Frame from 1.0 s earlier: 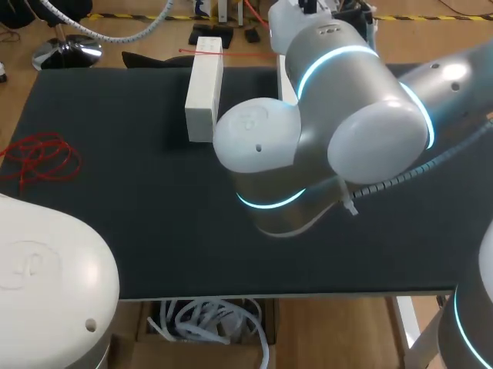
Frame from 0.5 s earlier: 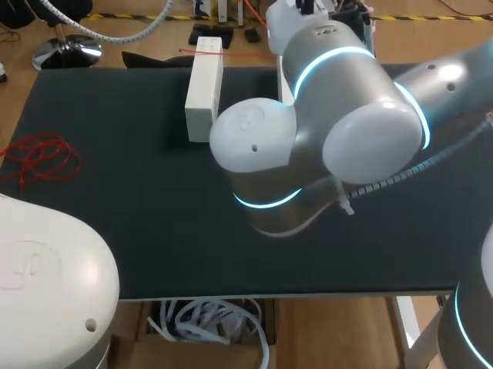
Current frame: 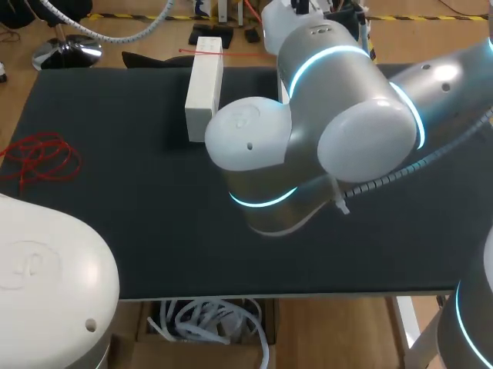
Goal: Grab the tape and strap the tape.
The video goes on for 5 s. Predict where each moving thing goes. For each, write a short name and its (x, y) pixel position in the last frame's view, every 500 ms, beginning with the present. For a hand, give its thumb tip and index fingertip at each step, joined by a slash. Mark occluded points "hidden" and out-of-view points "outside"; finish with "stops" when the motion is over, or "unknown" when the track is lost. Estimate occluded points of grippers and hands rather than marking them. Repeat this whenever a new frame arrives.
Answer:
red coiled cable: (279, 8) (280, 6) (280, 5) (280, 5) (280, 6) (280, 6) (280, 5) (280, 5) (280, 5) (277, 8) (268, 15)

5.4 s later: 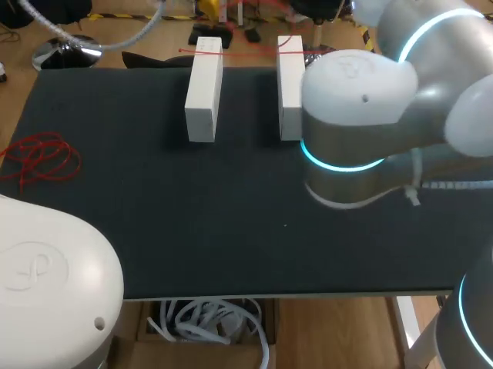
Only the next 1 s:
red coiled cable: (260, 20) (154, 96) (82, 137)
human hand: outside (438, 347)/(408, 353) (365, 347)/(339, 367)
robot's left gripper: (216, 6) (120, 78) (60, 118)

